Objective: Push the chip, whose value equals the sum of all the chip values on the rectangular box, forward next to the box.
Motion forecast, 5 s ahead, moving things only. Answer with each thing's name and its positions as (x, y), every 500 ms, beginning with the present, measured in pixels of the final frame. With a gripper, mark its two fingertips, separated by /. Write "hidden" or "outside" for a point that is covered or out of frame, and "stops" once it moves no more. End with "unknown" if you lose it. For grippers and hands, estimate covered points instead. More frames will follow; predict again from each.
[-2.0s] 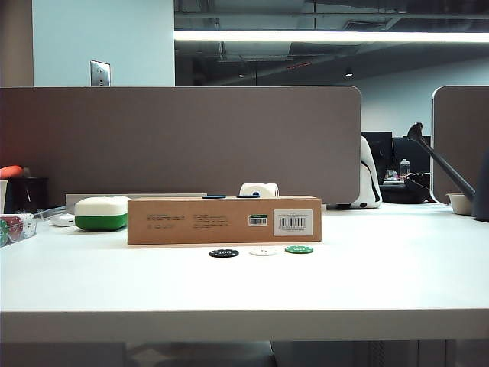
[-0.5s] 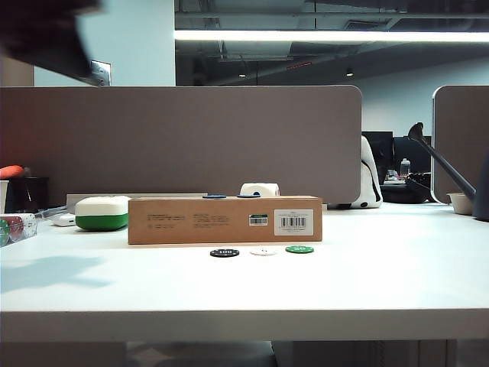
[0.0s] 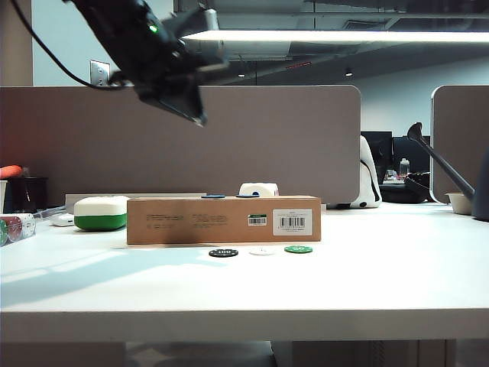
robot's left gripper: (205, 121)/(205, 121) (229, 143)/(229, 143) (211, 145)/(211, 145) (194, 149)/(194, 149) (188, 162)/(188, 162) (187, 161)/(187, 161) (186, 140)/(186, 140) (185, 129)/(185, 129) stops
robot's right gripper: outside outside outside outside outside (354, 134)/(354, 134) (249, 202)/(249, 202) (219, 245)/(219, 245) (226, 256)/(226, 256) (217, 254)/(217, 254) (230, 251)/(230, 251)

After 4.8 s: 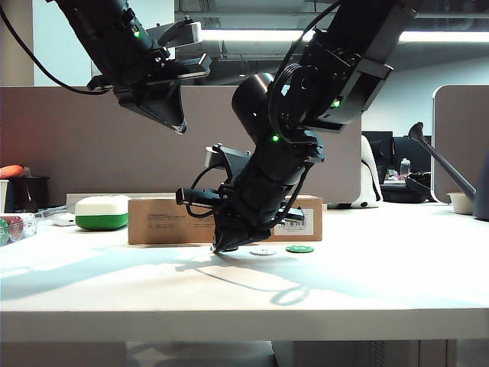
black poker chip: (225, 248) (233, 246) stops
white poker chip: (263, 252) (263, 252) (270, 252) (274, 253) stops
robot's left gripper: (186, 129)/(186, 129) (185, 129)/(185, 129) (185, 129)/(185, 129) (185, 126)/(185, 126) (180, 98)/(180, 98) (141, 83)/(141, 83) (81, 33)/(81, 33) outside outside outside outside
robot's right gripper: (217, 253)/(217, 253) (234, 249)/(234, 249) (235, 248)/(235, 248) (251, 192)/(251, 192) (273, 170)/(273, 170) (264, 107)/(264, 107) (254, 79)/(254, 79) (262, 50)/(262, 50) outside outside outside

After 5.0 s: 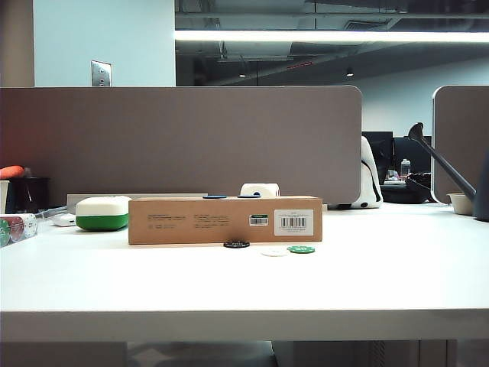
robot's right gripper: outside outside outside outside (456, 97)/(456, 97) outside outside stops

